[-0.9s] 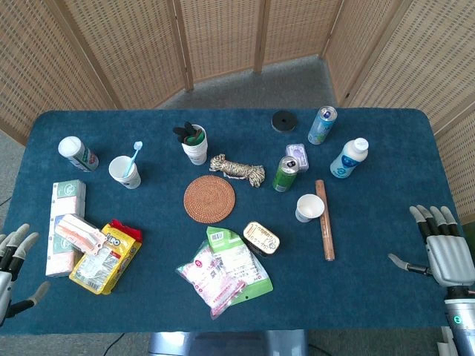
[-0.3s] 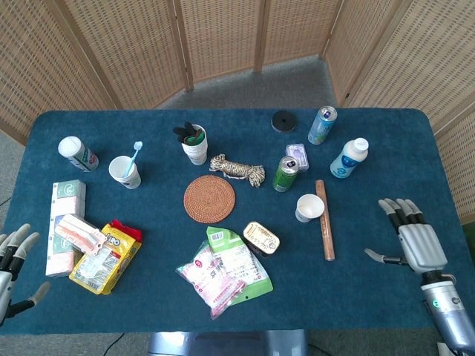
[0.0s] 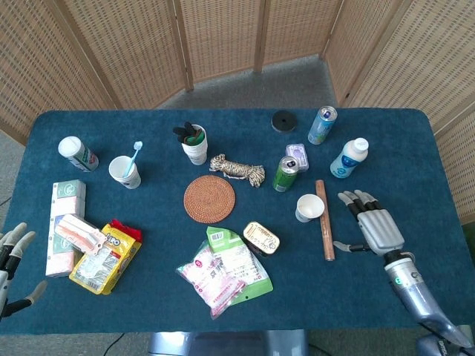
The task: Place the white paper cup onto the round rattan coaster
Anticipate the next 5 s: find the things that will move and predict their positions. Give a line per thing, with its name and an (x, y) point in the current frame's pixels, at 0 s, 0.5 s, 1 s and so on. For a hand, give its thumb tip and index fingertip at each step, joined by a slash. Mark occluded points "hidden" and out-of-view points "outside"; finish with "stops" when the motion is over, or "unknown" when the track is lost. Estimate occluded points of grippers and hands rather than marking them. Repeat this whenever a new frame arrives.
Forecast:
white paper cup: (309, 208) (309, 208) (309, 208) (310, 211) (308, 213) (281, 208) (240, 211) (216, 207) (207, 203) (201, 200) (199, 196)
right robot hand: (334, 243)/(339, 194) (310, 234)/(311, 188) (309, 227)/(301, 182) (312, 226)/(305, 189) (312, 226)/(304, 192) (286, 222)/(275, 187) (249, 224)/(235, 189) (224, 220)/(210, 188) (216, 217)/(202, 185) (209, 213)/(195, 182) (204, 211)/(186, 170)

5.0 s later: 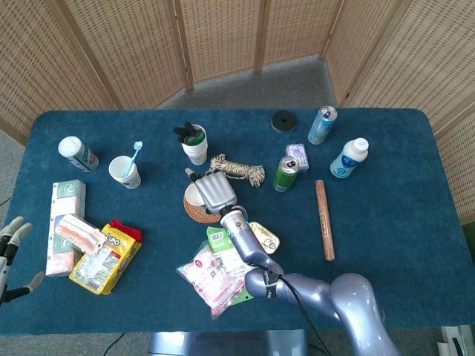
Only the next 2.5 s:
left robot hand: (43, 273)/(31, 225) (43, 273)/(32, 225) (50, 277)/(41, 228) (56, 279)/(48, 231) (63, 281)/(59, 234) (68, 282)/(64, 235)
right robot hand: (204, 211)/(186, 170) (207, 209)/(188, 165) (241, 193)/(225, 145) (291, 186)/(284, 133) (361, 208)/(361, 156) (399, 253)/(409, 202)

